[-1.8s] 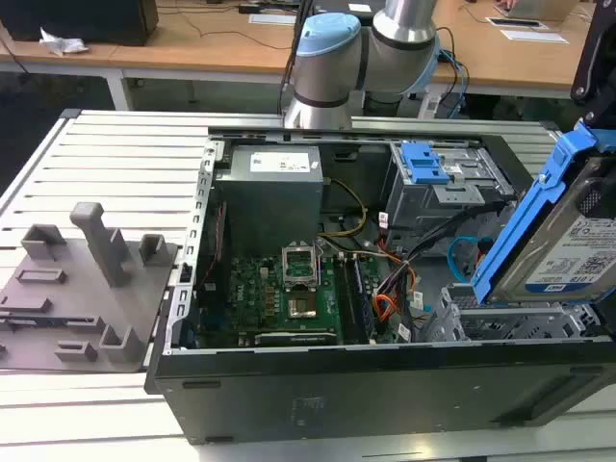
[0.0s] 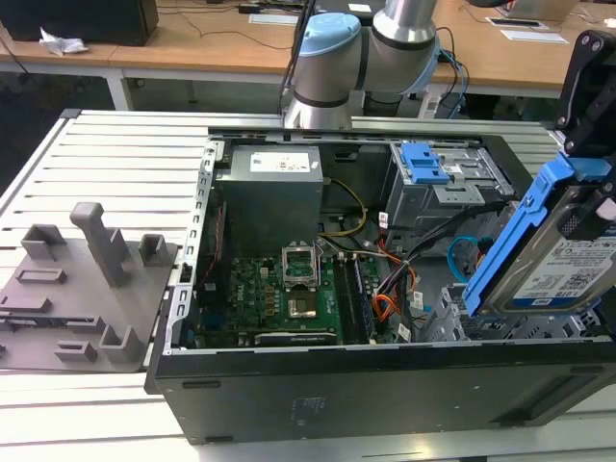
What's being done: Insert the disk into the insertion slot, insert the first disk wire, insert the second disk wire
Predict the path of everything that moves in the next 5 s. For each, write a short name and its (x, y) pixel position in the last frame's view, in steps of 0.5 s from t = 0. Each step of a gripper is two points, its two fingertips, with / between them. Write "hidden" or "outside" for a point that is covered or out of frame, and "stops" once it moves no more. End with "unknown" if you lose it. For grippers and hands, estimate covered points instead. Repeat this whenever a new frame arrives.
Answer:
hard disk in blue caddy: (572, 238) (569, 240) (562, 233) (553, 218) (548, 211) (546, 206) (550, 204) (550, 209) (548, 215) (544, 225) (540, 234)
gripper: (557, 202)/(578, 229) (555, 206)/(575, 233) (550, 200)/(570, 226) (539, 186)/(557, 210) (532, 176)/(549, 199) (530, 171)/(547, 193) (535, 169)/(551, 191) (535, 172)/(551, 194) (535, 181)/(551, 204) (531, 196)/(547, 219) (529, 202)/(544, 225)

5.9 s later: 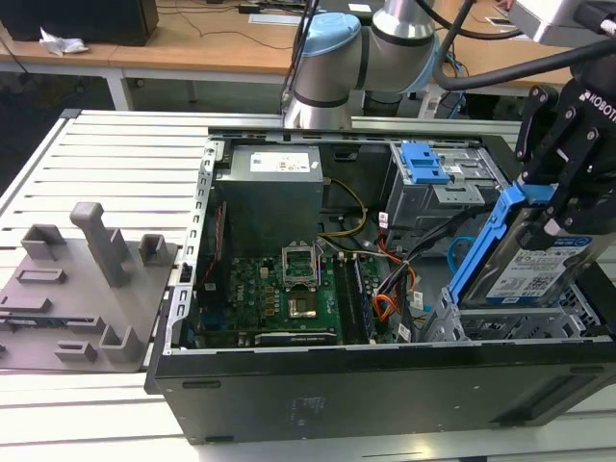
hard disk in blue caddy: (532, 250) (530, 255) (527, 260) (525, 265) (522, 269) (499, 305) (490, 319) stops
gripper: (520, 218)/(534, 241) (516, 223)/(530, 246) (512, 230)/(525, 253) (509, 234)/(522, 257) (507, 238)/(519, 261) (506, 239)/(519, 261) (505, 235)/(521, 264) (510, 247)/(514, 254) (512, 250)/(512, 251) (512, 250)/(512, 251) (509, 254)/(509, 255)

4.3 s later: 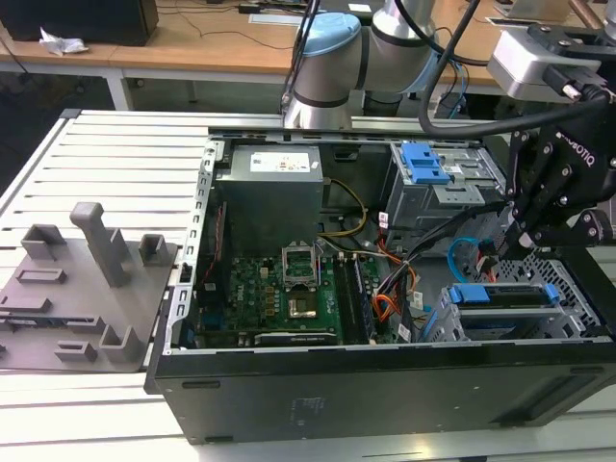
gripper: (512, 250)/(512, 251) (511, 251)/(511, 252) (506, 259)/(506, 259) (503, 264)/(503, 264) (500, 269)/(500, 270) (500, 272)/(500, 273) (501, 275)/(501, 275) (503, 276)/(503, 277) (503, 276)/(503, 277) (503, 276)/(503, 277) (514, 276)/(514, 276)

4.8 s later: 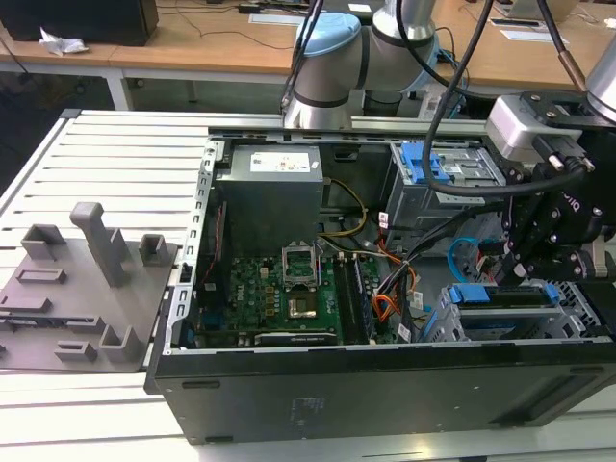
gripper: (510, 276)/(510, 276) (517, 275)/(518, 276) (515, 270)/(521, 281) (513, 264)/(525, 286) (516, 260)/(529, 282) (515, 257)/(527, 278) (506, 241)/(517, 261) (497, 225)/(507, 244) (491, 215)/(501, 233) (491, 219)/(501, 237) (495, 226)/(505, 243)

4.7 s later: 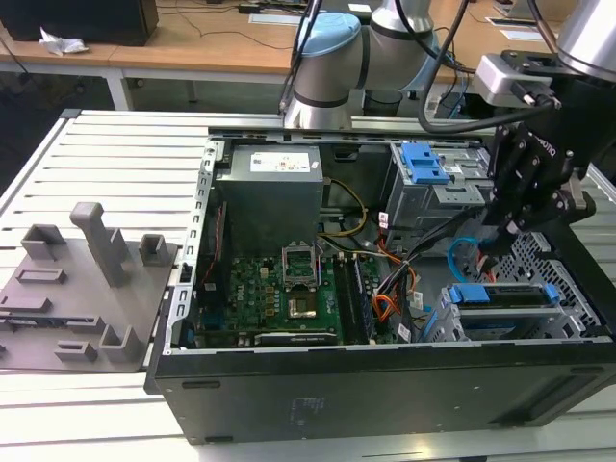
gripper: (493, 221)/(503, 239) (495, 227)/(505, 244) (496, 227)/(507, 244) (497, 227)/(508, 244) (494, 232)/(505, 249) (494, 234)/(504, 251) (497, 240)/(500, 245) (497, 240)/(500, 245) (507, 240)/(510, 245) (511, 240)/(514, 245) (513, 242)/(515, 247)

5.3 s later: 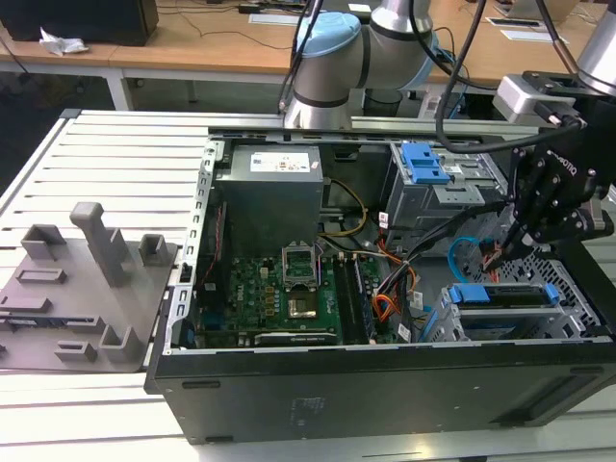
red and orange power cable with black plug: (494, 263) (497, 264) (500, 266) (501, 269) (502, 270) (502, 271) stops
gripper: (515, 247)/(518, 251) (518, 252)/(521, 257) (521, 257)/(524, 262) (523, 260)/(526, 265) (524, 262)/(527, 267) (524, 264)/(527, 269) (523, 267)/(526, 272) (523, 269)/(526, 274) (523, 271)/(527, 276) (525, 274)/(529, 280) (526, 277)/(530, 282)

